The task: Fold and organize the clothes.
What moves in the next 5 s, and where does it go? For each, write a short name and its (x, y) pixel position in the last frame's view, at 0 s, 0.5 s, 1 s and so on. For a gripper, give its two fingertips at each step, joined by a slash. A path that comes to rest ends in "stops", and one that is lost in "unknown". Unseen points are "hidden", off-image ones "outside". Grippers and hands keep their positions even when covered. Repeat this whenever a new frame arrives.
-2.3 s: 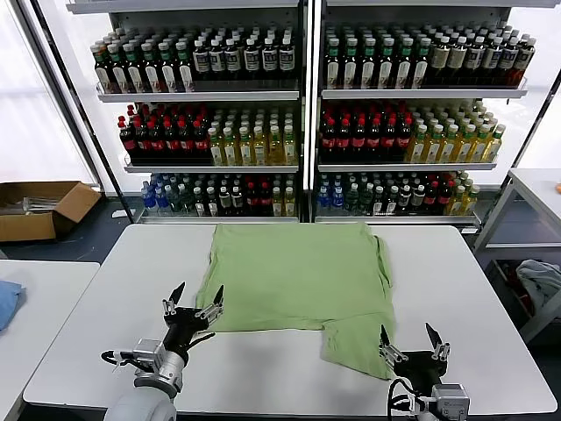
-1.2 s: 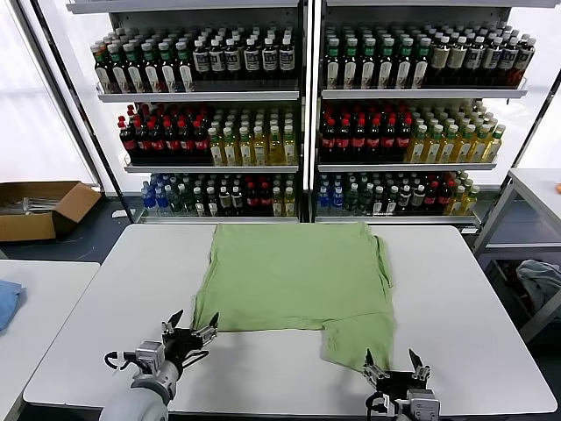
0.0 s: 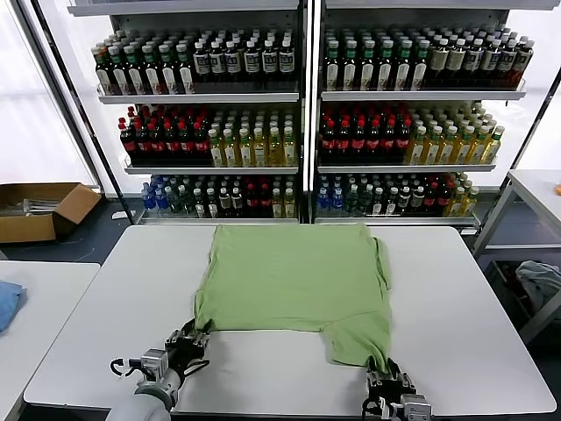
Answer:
green polo shirt: (298, 285) (297, 281) (297, 272) (297, 263) stops
robot's left gripper: (192, 327)/(210, 328) (206, 332)/(208, 332) (209, 302)/(211, 302) (214, 270)/(216, 270) (219, 253)/(221, 253) (216, 254)/(225, 254) (197, 259)/(223, 259) (196, 268)/(225, 269) (194, 273)/(223, 275) (197, 280)/(217, 281) (205, 287)/(208, 288)
robot's right gripper: (389, 368)/(375, 367) (382, 356)/(379, 356) (391, 302)/(389, 302) (390, 266)/(388, 266) (378, 249)/(376, 249) (375, 247)/(360, 246) (392, 255)/(361, 251) (404, 277)/(371, 273) (405, 289)/(372, 285) (389, 295)/(374, 294) (384, 298)/(381, 298)

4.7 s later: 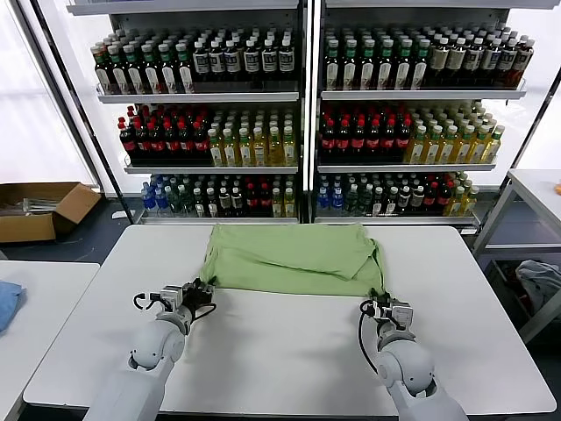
green polo shirt: (294, 260) (293, 264) (297, 283) (300, 301) (302, 313) (302, 322) stops
robot's left gripper: (201, 283)/(214, 284) (203, 287)/(205, 287) (201, 296)/(202, 296) (199, 341)/(201, 342) (198, 363)/(211, 365) (180, 320)/(217, 326) (195, 275)/(229, 283) (204, 255)/(233, 261) (202, 253)/(229, 258) (202, 257)/(229, 262) (204, 266)/(227, 270)
robot's right gripper: (385, 297)/(378, 297) (386, 295)/(384, 294) (398, 322)/(396, 321) (416, 373)/(412, 373) (440, 377)/(411, 373) (459, 314)/(413, 311) (413, 266)/(378, 275) (397, 241)/(366, 246) (380, 233)/(352, 236) (371, 241)/(344, 242) (368, 247)/(342, 248)

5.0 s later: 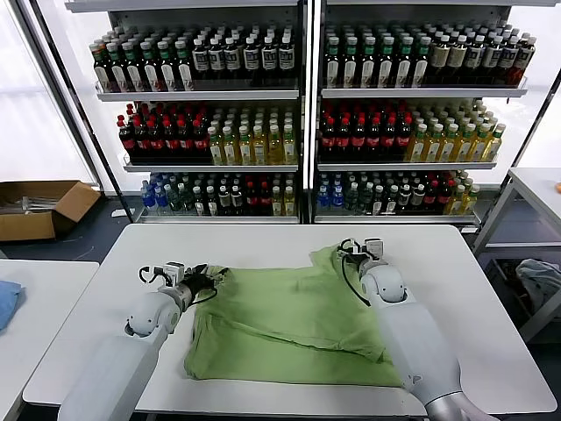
green polo shirt: (302, 322) (302, 322) (302, 321) (301, 322) (300, 324) (300, 329) (300, 337) (301, 341) stops
robot's left gripper: (204, 266)/(227, 270) (215, 274)/(222, 275) (222, 273)/(224, 273) (223, 257)/(225, 257) (221, 261)/(223, 261) (218, 276)/(220, 277) (216, 290)/(217, 291) (218, 300)/(220, 301) (213, 304)/(222, 307) (191, 299)/(220, 304) (195, 312)/(226, 314)
robot's right gripper: (368, 247)/(342, 248) (363, 254)/(352, 254) (361, 250)/(359, 250) (364, 226)/(362, 226) (369, 241)/(367, 241) (382, 272)/(380, 272) (396, 306)/(394, 306) (404, 325)/(401, 325) (408, 332)/(395, 332) (429, 311)/(392, 311) (432, 300)/(391, 301)

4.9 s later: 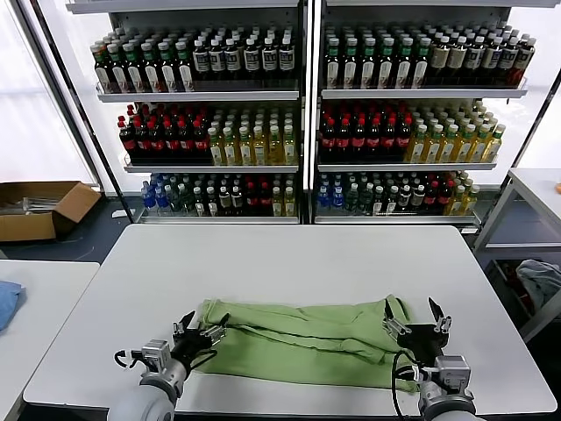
green polo shirt: (302, 342) (302, 342) (295, 342) (236, 332) (196, 325) (225, 327) (230, 328) stops
robot's left gripper: (193, 311)/(225, 313) (202, 320)/(220, 320) (205, 321)/(207, 321) (136, 296)/(138, 296) (103, 279)/(105, 279) (196, 288)/(198, 289) (251, 293)/(253, 294) (272, 305)/(283, 307) (270, 294)/(296, 293) (185, 287)/(216, 285) (175, 301)/(206, 299)
robot's right gripper: (432, 301)/(391, 302) (434, 296)/(391, 297) (438, 291)/(395, 291) (431, 290)/(388, 291) (431, 285)/(388, 286) (438, 291)/(394, 291) (434, 301)/(392, 300) (433, 302)/(391, 300) (429, 298)/(388, 298) (422, 292)/(381, 293) (421, 293)/(380, 294)

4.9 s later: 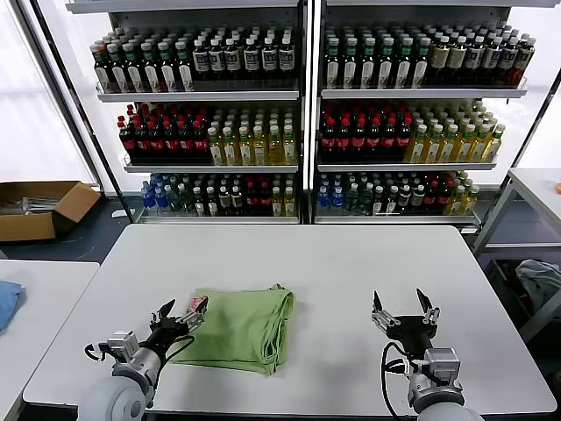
green polo shirt: (233, 329) (233, 329) (233, 329) (220, 325) (117, 297) (153, 296) (206, 304) (252, 312) (265, 317) stops
robot's left gripper: (175, 297)/(206, 295) (179, 310)/(209, 309) (190, 317)/(206, 317) (190, 312)/(192, 312) (90, 277)/(92, 277) (121, 268)/(124, 269) (251, 298)/(253, 299) (284, 288)/(293, 291) (254, 270)/(283, 274) (195, 269)/(230, 270) (179, 269)/(214, 269)
robot's right gripper: (421, 292)/(380, 293) (420, 295)/(379, 295) (423, 292)/(382, 293) (426, 288)/(385, 289) (425, 285)/(384, 286) (435, 294)/(393, 293) (434, 306)/(391, 305) (428, 309)/(386, 308) (387, 313)/(351, 309) (336, 311)/(308, 306) (317, 308)/(305, 306)

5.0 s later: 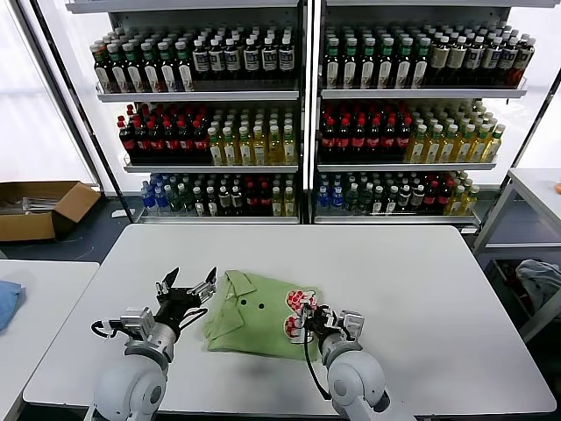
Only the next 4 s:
green polo shirt: (265, 317) (288, 315) (325, 303) stops
robot's left gripper: (179, 269)/(214, 269) (177, 271)/(212, 270) (185, 275)/(220, 273) (192, 282)/(227, 281) (189, 284)/(225, 283) (190, 276)/(226, 276) (190, 272)/(227, 274) (181, 272)/(219, 274) (182, 272)/(219, 275)
robot's right gripper: (317, 308)/(305, 306) (327, 303)/(325, 302) (372, 281)/(365, 283) (381, 278)/(353, 283) (371, 307)/(340, 306) (402, 282)/(365, 282) (454, 289)/(409, 291) (464, 294)/(418, 296) (465, 297)/(418, 298)

